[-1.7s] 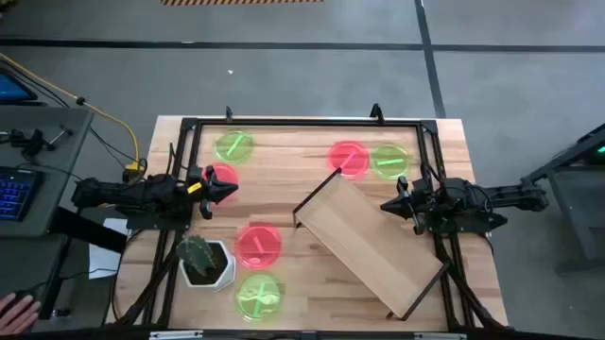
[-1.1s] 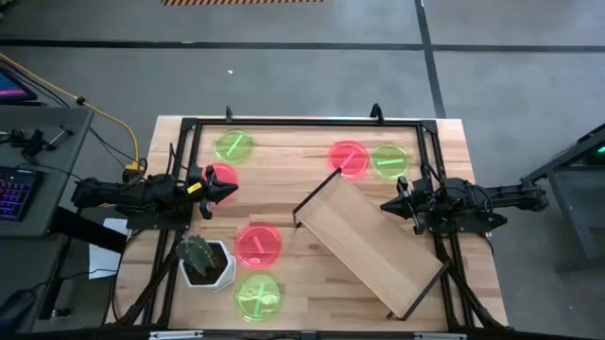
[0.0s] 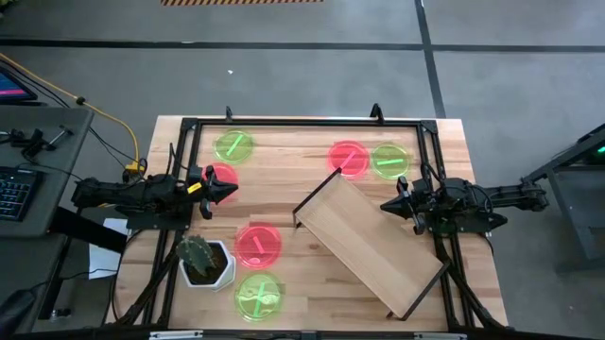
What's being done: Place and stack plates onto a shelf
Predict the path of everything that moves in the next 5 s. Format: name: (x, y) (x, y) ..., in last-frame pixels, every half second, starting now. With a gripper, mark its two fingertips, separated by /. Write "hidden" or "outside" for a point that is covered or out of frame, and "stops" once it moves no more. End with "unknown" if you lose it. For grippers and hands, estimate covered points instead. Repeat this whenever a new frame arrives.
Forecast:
translucent green plate: (389, 161) (389, 161) (389, 161) (389, 161) (389, 161) (389, 161) (389, 161) (389, 160) (389, 157) (390, 142) (392, 139)
robot's right gripper: (381, 208)/(381, 208) (381, 208)/(381, 208) (381, 208)/(381, 208) (381, 192)/(381, 192) (400, 146)/(400, 146) (404, 164)/(410, 166) (406, 165)/(411, 170) (405, 164)/(409, 169) (404, 166)/(404, 166) (410, 150)/(410, 150) (412, 118)/(412, 118)

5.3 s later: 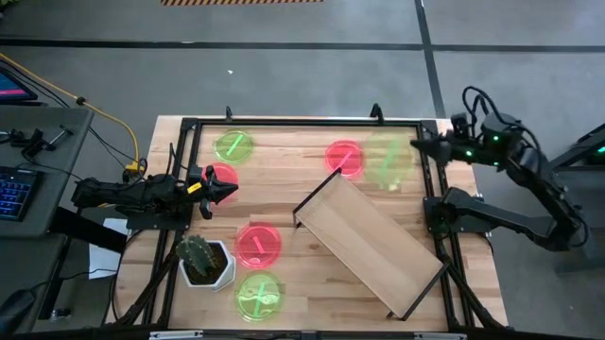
translucent green plate: (389, 160) (389, 207) (389, 240) (389, 253) (390, 261) (395, 262) (398, 260) (395, 261) stops
robot's right gripper: (409, 144)/(409, 144) (409, 187)/(409, 187) (392, 227)/(392, 227) (395, 232)/(395, 232) (398, 233)/(398, 233) (401, 234)/(401, 234) (405, 233)/(405, 233) (408, 232)/(408, 232) (406, 238)/(406, 238) (376, 229)/(376, 229) (374, 236)/(374, 236)

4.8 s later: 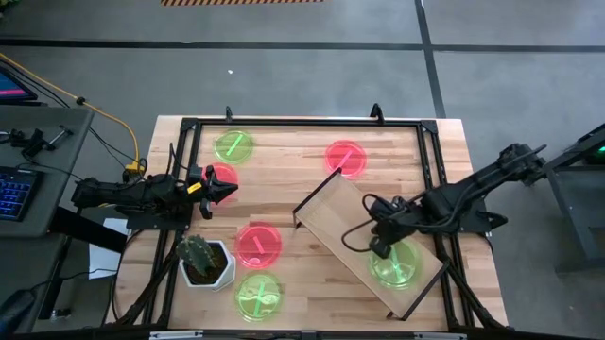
robot's left gripper: (238, 187)/(238, 187) (238, 187)/(238, 187) (238, 187)/(238, 187) (238, 187)/(238, 187) (237, 187)/(237, 187) (236, 183)/(236, 183) (228, 162)/(228, 162) (244, 152)/(246, 153) (251, 154)/(258, 157) (247, 147)/(255, 151) (245, 149)/(253, 152)
robot's right gripper: (372, 231)/(372, 231) (377, 241)/(377, 241) (374, 226)/(374, 226) (367, 177)/(367, 177) (344, 140)/(344, 140) (353, 145)/(353, 145) (361, 140)/(361, 140) (360, 141)/(360, 141) stops

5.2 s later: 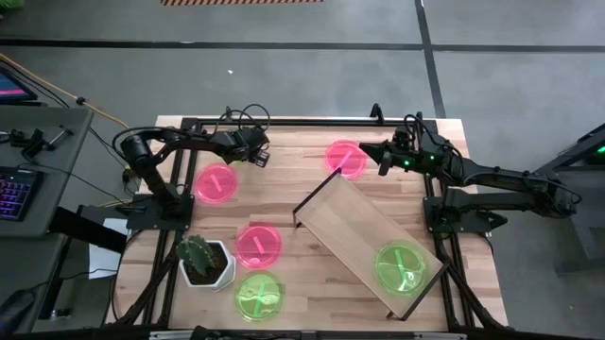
translucent green plate: (233, 146) (235, 143) (258, 139) (309, 152) (366, 212) (398, 252) (404, 269) (400, 261) (401, 264) stops
robot's left gripper: (244, 148)/(251, 151) (248, 152)/(248, 152) (260, 138)/(260, 138) (302, 169)/(302, 169) (361, 238)/(361, 238) (383, 274)/(383, 274) (380, 284)/(380, 284) (382, 272)/(382, 273) (386, 273)/(380, 278) (389, 269)/(384, 278) (353, 206)/(352, 218)
robot's right gripper: (360, 145)/(360, 145) (360, 146)/(360, 146) (360, 141)/(360, 141) (378, 120)/(378, 120) (392, 115)/(392, 115) (384, 124)/(384, 124) (382, 127)/(382, 127) (382, 126)/(382, 126) (383, 125)/(383, 125) (383, 125)/(383, 125) (379, 133)/(379, 133)

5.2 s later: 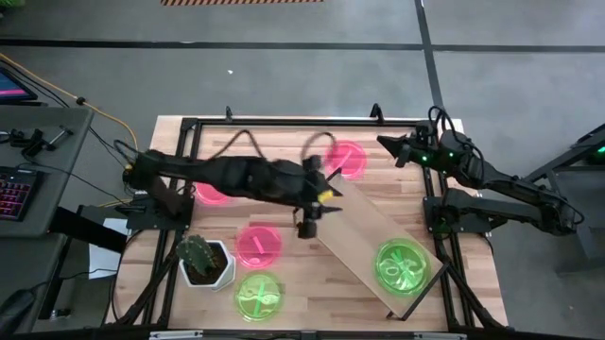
translucent pink plate: (345, 159) (345, 159) (345, 159) (345, 159) (346, 158) (349, 154) (351, 151) (356, 144) (356, 151) (350, 210) (346, 217)
robot's left gripper: (341, 195)/(341, 207) (284, 155)/(286, 164) (264, 141)/(266, 149) (263, 136)/(266, 142) (263, 135)/(266, 141) (262, 134)/(266, 140) (262, 134)/(266, 140) (262, 134)/(265, 139) (262, 133)/(265, 138) (263, 128)/(266, 133) (262, 127)/(266, 133)
robot's right gripper: (377, 138)/(377, 138) (374, 140)/(374, 140) (358, 148)/(358, 148) (363, 159)/(369, 159) (357, 156)/(365, 156) (364, 159)/(365, 159) (368, 151)/(368, 151) (375, 133)/(375, 133) (377, 136)/(377, 136) (361, 187)/(361, 187) (360, 195)/(360, 195)

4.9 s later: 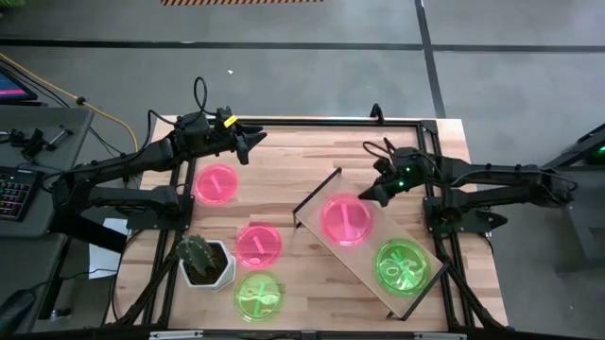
robot's left gripper: (262, 127)/(266, 133) (262, 127)/(266, 133) (262, 127)/(266, 133) (262, 127)/(266, 133) (265, 131)/(268, 137) (266, 131)/(269, 137) (271, 129)/(273, 136) (258, 140)/(261, 146) (234, 168)/(235, 175) (237, 161)/(235, 168) (236, 168)/(233, 174)
robot's right gripper: (358, 197)/(358, 197) (358, 188)/(358, 188) (354, 192)/(354, 192) (354, 192)/(356, 190) (356, 159)/(360, 154) (357, 147)/(361, 142) (359, 144)/(363, 139) stops

